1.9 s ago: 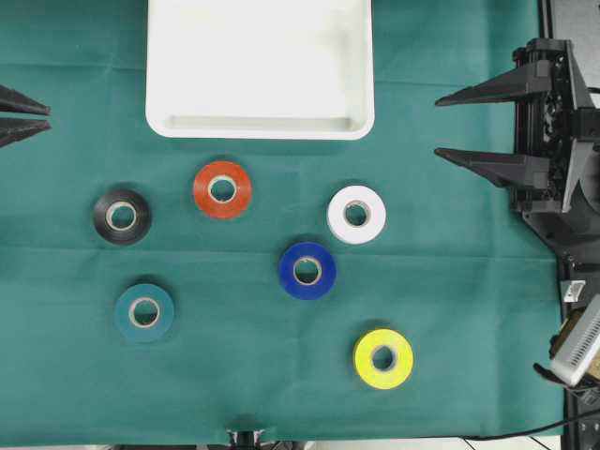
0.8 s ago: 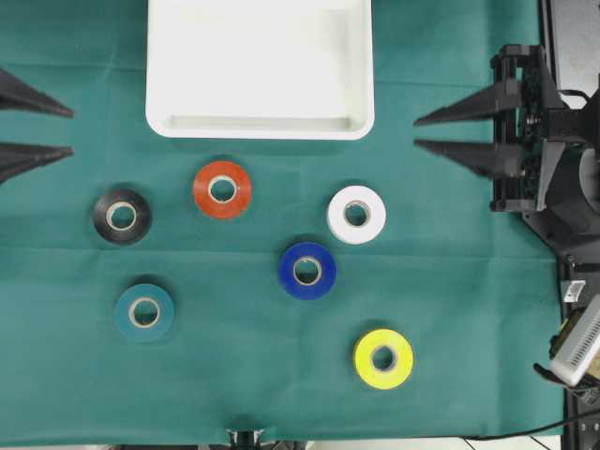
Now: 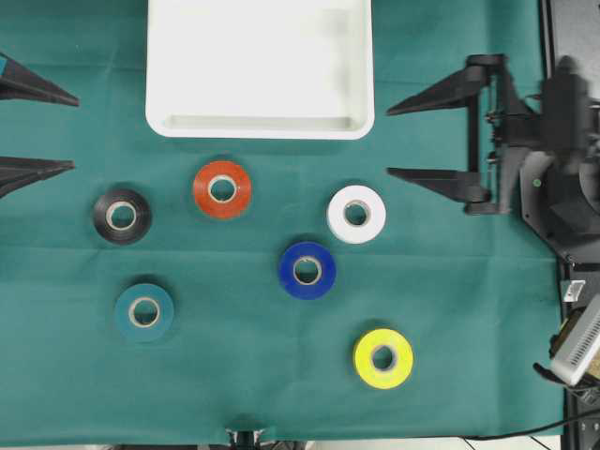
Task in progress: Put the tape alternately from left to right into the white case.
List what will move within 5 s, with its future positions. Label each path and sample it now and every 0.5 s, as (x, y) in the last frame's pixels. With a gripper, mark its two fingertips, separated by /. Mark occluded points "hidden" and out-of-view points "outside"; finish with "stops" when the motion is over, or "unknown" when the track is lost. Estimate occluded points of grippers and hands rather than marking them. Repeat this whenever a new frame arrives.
robot's left gripper: (77, 94)/(70, 175) (77, 88)/(74, 165) (134, 114)/(135, 180) (162, 119)/(163, 184) (167, 115)/(170, 179) (168, 117)/(171, 180) (172, 116)/(175, 179) (174, 112)/(178, 175) (173, 106)/(178, 168) stops
robot's right gripper: (393, 180)/(391, 108) (346, 185)/(346, 117) (330, 187)/(332, 122) (325, 194)/(328, 132) (315, 196)/(318, 135) (314, 196)/(317, 135) (307, 213)/(307, 151) (265, 259)/(261, 197) (227, 315)/(215, 253) (201, 341)/(180, 282) (173, 349)/(152, 296)

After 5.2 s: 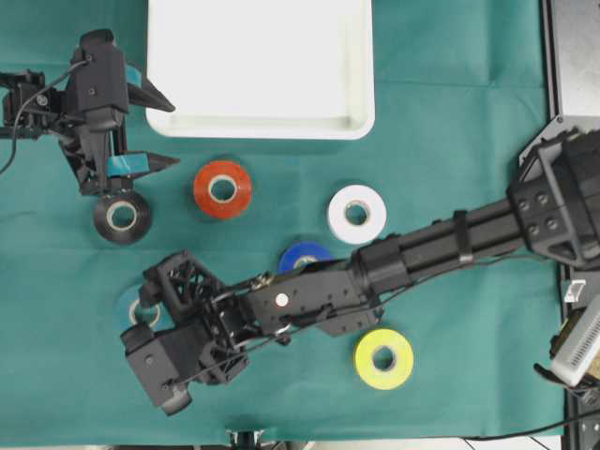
teal tape roll: (144, 312) (144, 312) (145, 311) (146, 306) (145, 310) (153, 312) (175, 299) (228, 194) (252, 118) (261, 84) (264, 78)
robot's right gripper: (167, 350)/(148, 302) (170, 359)/(152, 315) (165, 346)/(153, 315) (157, 325)/(154, 319) (155, 328)/(153, 322) (154, 346)/(151, 339) (185, 323)/(182, 316) (231, 220)/(229, 212) (249, 144)/(249, 137) (257, 108)/(258, 101) (261, 104)/(262, 97)

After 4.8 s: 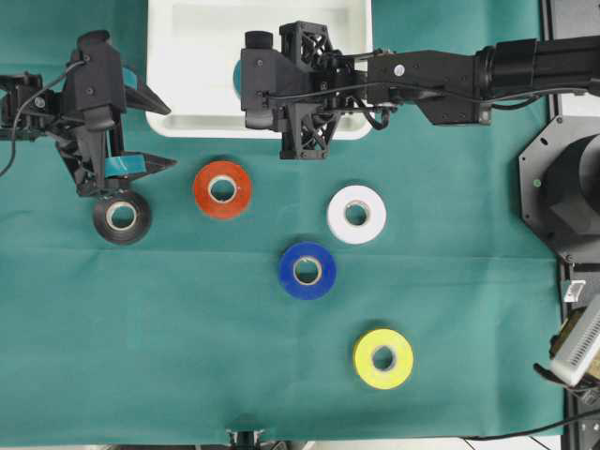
robot's left gripper: (168, 107)/(174, 169) (168, 108)/(174, 169) (168, 108)/(174, 169) (168, 109)/(174, 170) (168, 110)/(174, 172) (169, 113)/(174, 174) (172, 127)/(175, 189) (204, 174)/(199, 235) (218, 180)/(213, 239) (229, 179)/(225, 237) (230, 187)/(228, 232)
robot's right gripper: (259, 104)/(260, 97) (264, 102)/(265, 92) (260, 123)/(267, 72) (270, 163)/(271, 110) (289, 210)/(286, 155) (310, 214)/(307, 160) (315, 216)/(312, 162) stops

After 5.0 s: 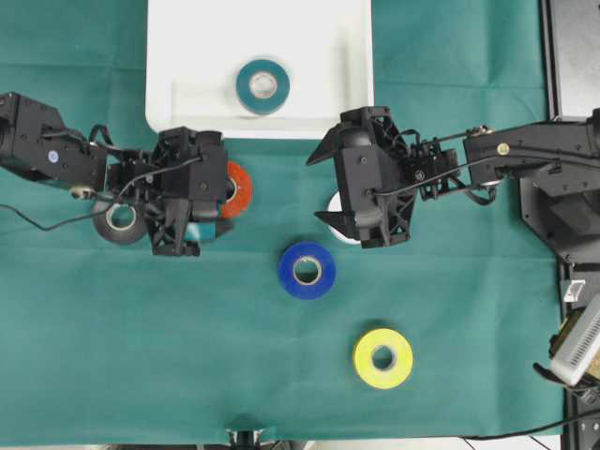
red tape roll: (222, 189) (220, 188) (212, 180) (203, 129) (196, 63) (197, 34) (199, 33) (203, 40) stops
robot's left gripper: (230, 187)/(228, 231) (228, 198)/(227, 218) (218, 193)/(217, 211) (212, 147)/(212, 164) (201, 61)/(204, 78) (207, 42)/(211, 59) (207, 39)/(210, 56) (202, 18)/(215, 78) (203, 35)/(212, 98) (199, 98)/(196, 164) (192, 126)/(183, 191)

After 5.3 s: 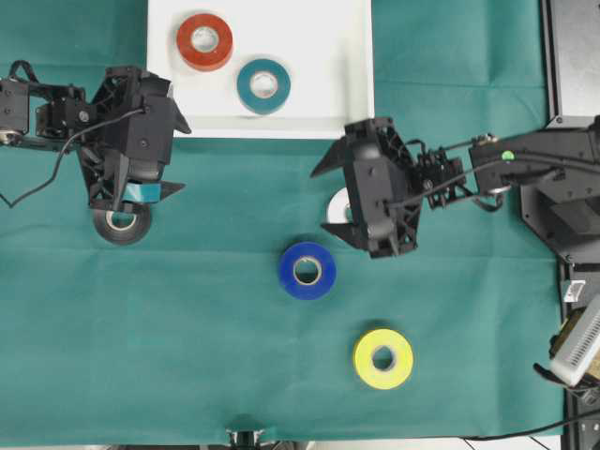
white tape roll: (356, 215) (356, 215) (356, 215) (356, 215) (355, 212) (352, 208) (349, 203) (339, 160) (333, 90) (317, 50) (313, 40)
robot's right gripper: (324, 230)/(319, 177) (357, 260)/(348, 209) (371, 261)/(364, 211) (367, 261)/(362, 214) (362, 250)/(360, 225) (360, 240)/(359, 233) (353, 232)/(352, 224) (338, 194)/(339, 186) (328, 110)/(330, 103) (309, 70)/(311, 63) (309, 48)/(312, 42)

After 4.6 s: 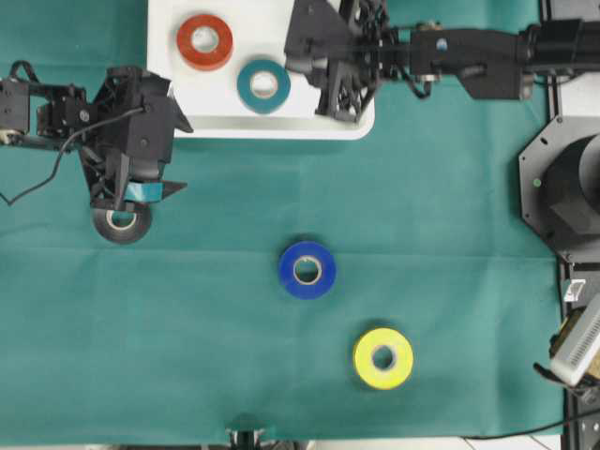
robot's left gripper: (193, 126)/(184, 191) (193, 126)/(185, 191) (193, 127)/(184, 193) (193, 127)/(184, 193) (193, 128)/(184, 193) (193, 127)/(184, 193) (193, 128)/(184, 193) (193, 135)/(183, 200) (157, 160)/(145, 223) (136, 168)/(123, 230) (137, 163)/(127, 223)
robot's right gripper: (308, 62)/(310, 56) (309, 48)/(311, 42) (302, 64)/(318, 24) (303, 74)/(323, 22) (314, 123)/(327, 66) (336, 159)/(342, 101) (355, 202)/(353, 143) (362, 217)/(356, 158) stops

